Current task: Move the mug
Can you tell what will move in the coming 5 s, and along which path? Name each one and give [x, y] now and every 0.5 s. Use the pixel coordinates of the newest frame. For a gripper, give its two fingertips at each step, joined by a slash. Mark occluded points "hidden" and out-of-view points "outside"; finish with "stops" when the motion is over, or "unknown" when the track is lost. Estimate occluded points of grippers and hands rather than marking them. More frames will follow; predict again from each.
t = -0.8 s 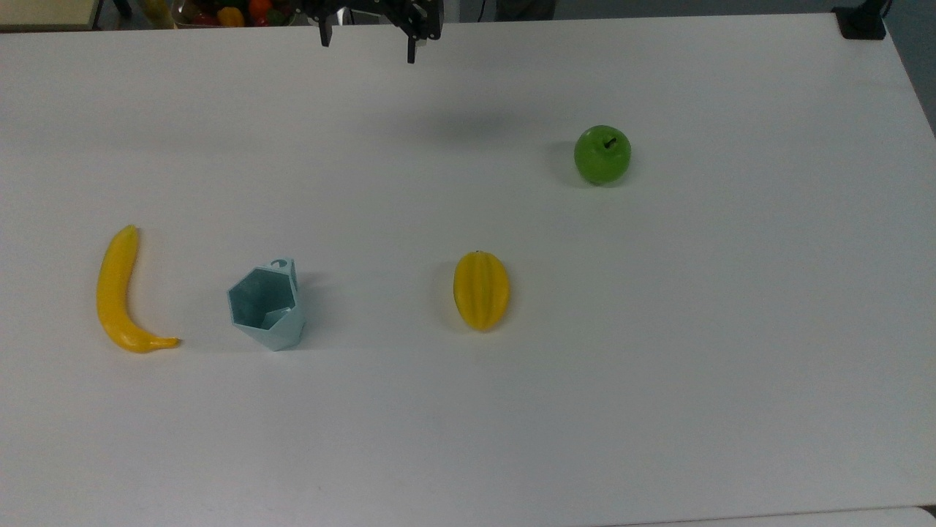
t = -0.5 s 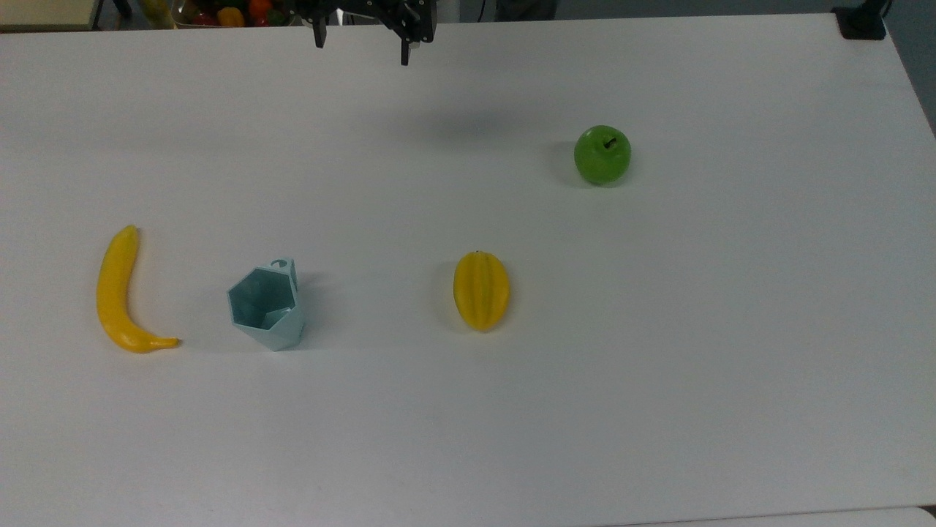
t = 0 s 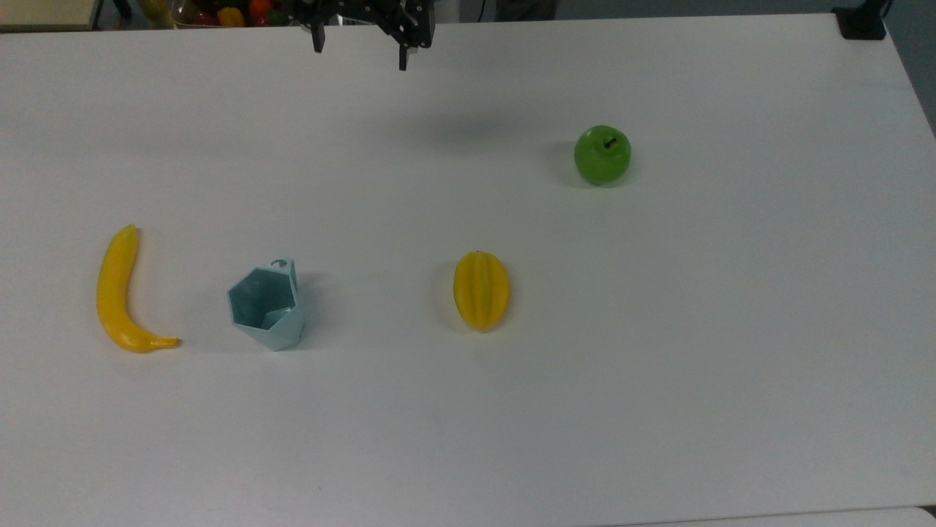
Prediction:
light blue hexagonal mug: [268, 305] [268, 305] [268, 305] [267, 308] [269, 306] [310, 228] [360, 173] [388, 184] stops
gripper: [323, 49]/[399, 65] [279, 136]/[351, 153] [263, 236]/[325, 253] [275, 277]/[304, 285] [282, 285]/[297, 290] [309, 198]/[326, 202] [378, 137]/[394, 139] [388, 160]/[404, 162] [373, 141]/[426, 146] [349, 87]/[418, 98] [316, 13]/[394, 30]

